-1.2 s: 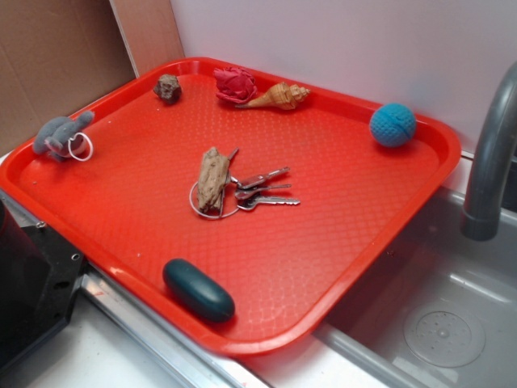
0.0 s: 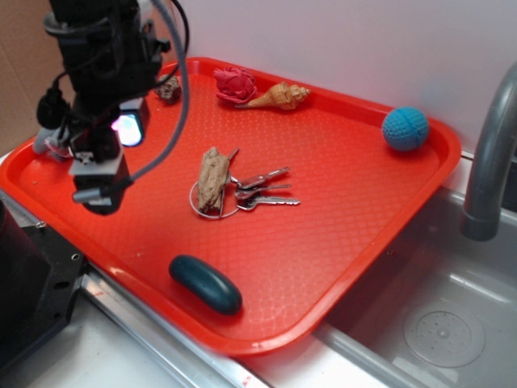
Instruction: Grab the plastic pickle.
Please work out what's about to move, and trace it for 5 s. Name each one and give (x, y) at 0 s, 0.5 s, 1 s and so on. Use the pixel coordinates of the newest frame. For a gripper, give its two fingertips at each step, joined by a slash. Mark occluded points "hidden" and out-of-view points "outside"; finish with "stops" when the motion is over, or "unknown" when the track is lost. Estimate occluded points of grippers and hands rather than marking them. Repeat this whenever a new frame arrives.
dark green plastic pickle: (205, 284) (199, 290) (202, 287) (201, 288) (201, 289) (212, 277) (229, 265) (237, 261) (201, 213) (101, 108) (27, 34)
robot's right gripper: (141, 144)/(126, 194) (110, 250)/(54, 323) (154, 223)/(130, 289) (158, 212)/(135, 275) (158, 212)/(136, 275) (215, 235)/(196, 292) (222, 242)/(200, 302) (267, 263)/(231, 322) (249, 263)/(232, 298) (157, 127)/(161, 147) (38, 21)/(56, 23)

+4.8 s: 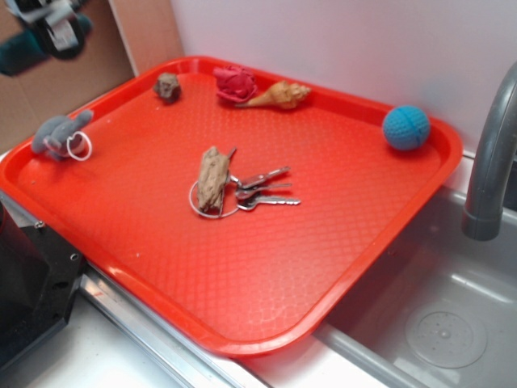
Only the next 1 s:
dark green plastic pickle: (40, 44) (8, 18) (120, 172)
robot's right gripper: (71, 53)/(85, 60) (32, 6)/(55, 8) (28, 5)/(62, 10)

